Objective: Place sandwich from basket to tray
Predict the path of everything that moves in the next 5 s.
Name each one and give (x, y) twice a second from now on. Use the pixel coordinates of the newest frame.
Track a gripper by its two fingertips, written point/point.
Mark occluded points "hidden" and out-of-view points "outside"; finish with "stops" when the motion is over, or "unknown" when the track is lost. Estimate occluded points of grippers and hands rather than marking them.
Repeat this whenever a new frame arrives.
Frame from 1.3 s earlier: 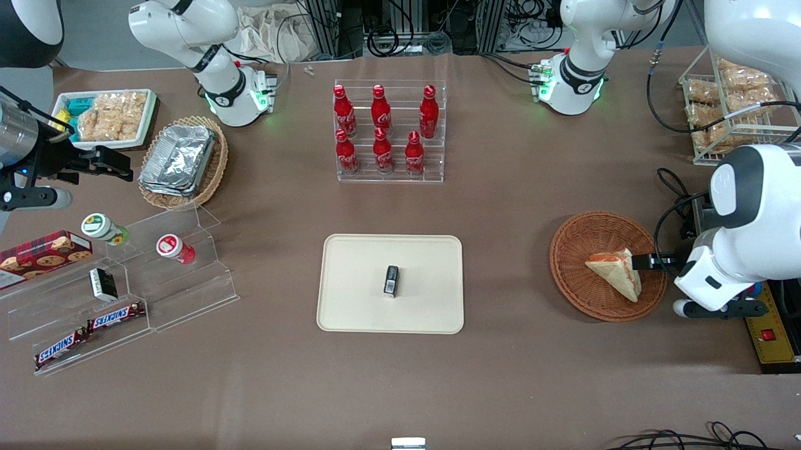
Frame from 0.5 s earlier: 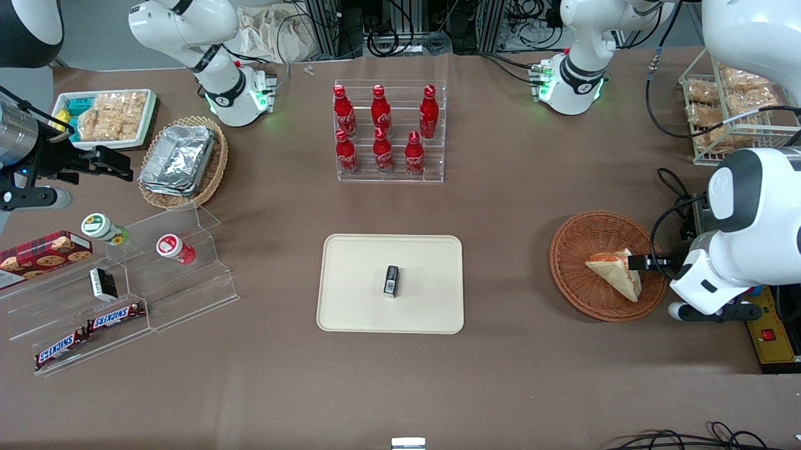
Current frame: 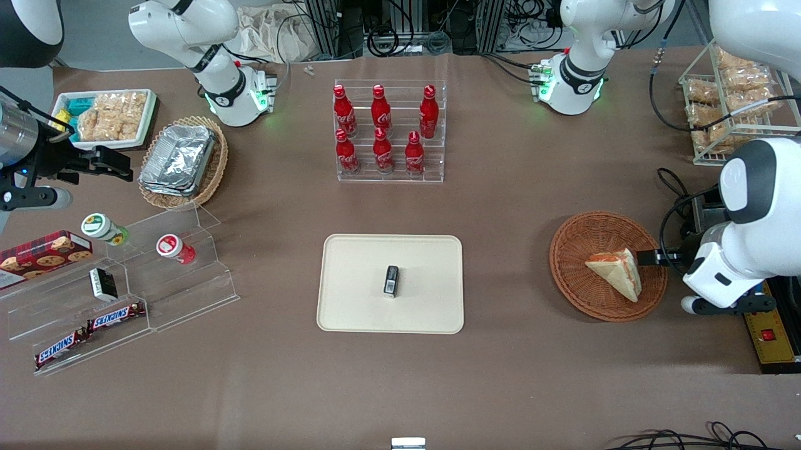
triangular sandwich: (617, 271) (617, 271) (617, 271) (617, 271) (617, 271) (617, 271) (619, 259) (618, 244) (598, 233) (553, 235) (486, 257)
gripper: (642, 264)/(686, 261) (624, 258)/(663, 254) (628, 264)/(661, 251) (627, 279)/(650, 256) (620, 277)/(641, 254) (624, 275)/(634, 261) (634, 266)/(637, 262) (626, 241)/(631, 237) (606, 232)/(612, 230) (561, 213)/(567, 213) (488, 240)/(493, 241)

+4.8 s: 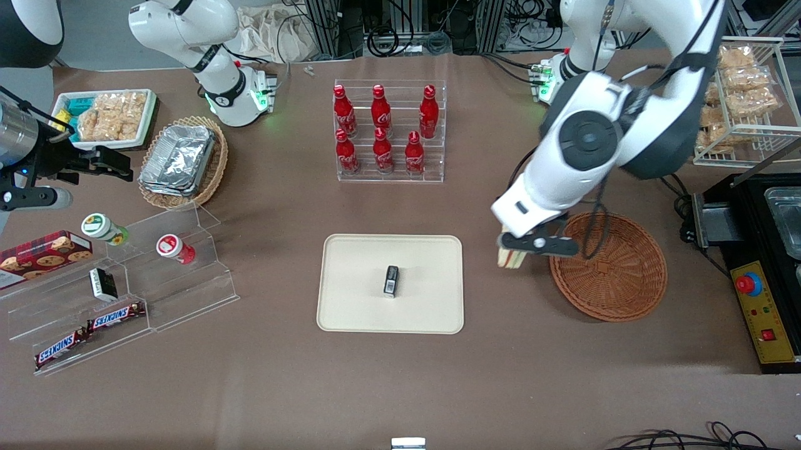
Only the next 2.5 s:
triangular sandwich: (512, 244) (462, 270) (449, 276) stops
gripper: (517, 226)/(522, 226) (461, 258)/(466, 259) (452, 268)/(456, 268) (448, 268)/(460, 268) (450, 266)/(484, 265) (535, 243)/(579, 241)

